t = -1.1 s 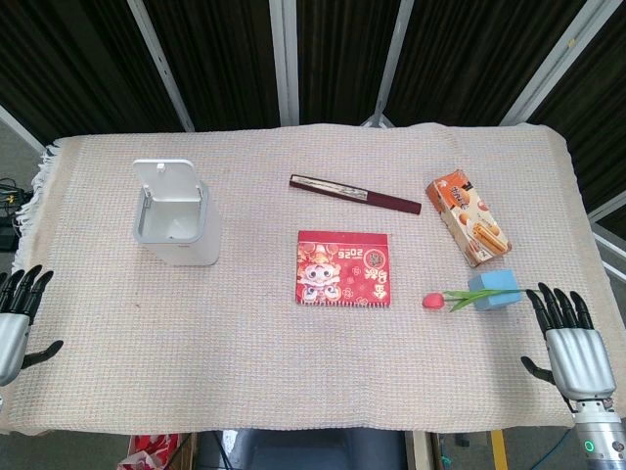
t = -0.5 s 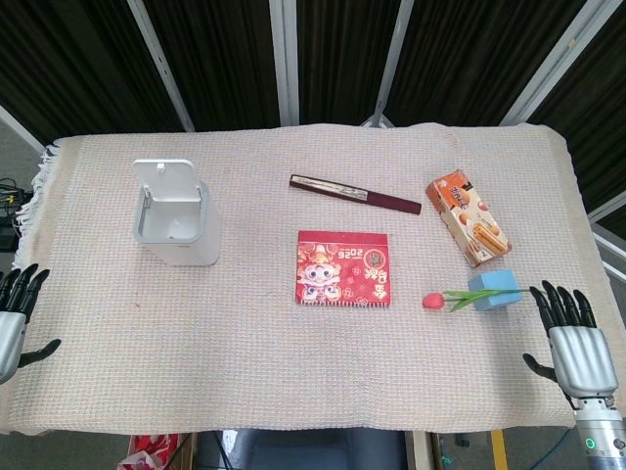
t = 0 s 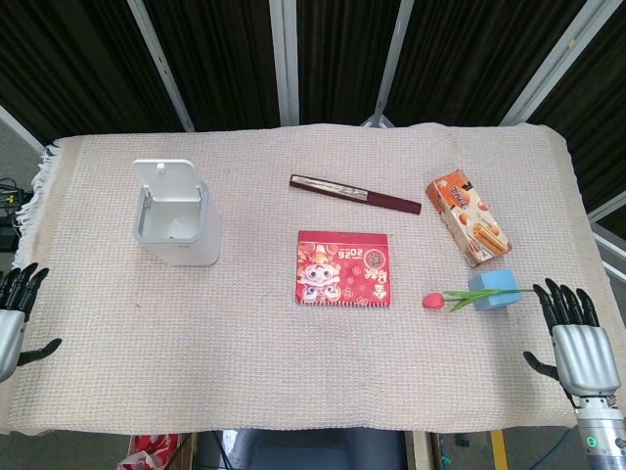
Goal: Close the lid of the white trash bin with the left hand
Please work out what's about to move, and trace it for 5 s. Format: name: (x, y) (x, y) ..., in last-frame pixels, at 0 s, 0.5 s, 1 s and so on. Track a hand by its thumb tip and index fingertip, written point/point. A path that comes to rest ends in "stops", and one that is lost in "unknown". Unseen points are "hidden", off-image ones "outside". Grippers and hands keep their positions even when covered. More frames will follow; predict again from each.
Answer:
white trash bin lid: (169, 180) (169, 180) (169, 180) (169, 180) (168, 183) (169, 196) (170, 207) stops
left robot hand: (61, 340)/(47, 269) (57, 263)/(49, 205) (94, 198)/(102, 153) (140, 177)/(150, 152) (148, 179)/(158, 166) (142, 204)/(154, 195) (142, 230)/(155, 211) (151, 241)/(163, 220) (150, 242)/(163, 220) (148, 244)/(161, 221) (141, 248)/(144, 196)
right robot hand: (524, 353)/(534, 285) (522, 351)/(537, 283) (525, 348)/(544, 280) (524, 348)/(544, 280) (527, 350)/(546, 282) (526, 352)/(545, 284) (524, 354)/(543, 286) (526, 354)/(545, 286) (526, 355)/(545, 287) (524, 357)/(543, 289) (522, 359)/(538, 290)

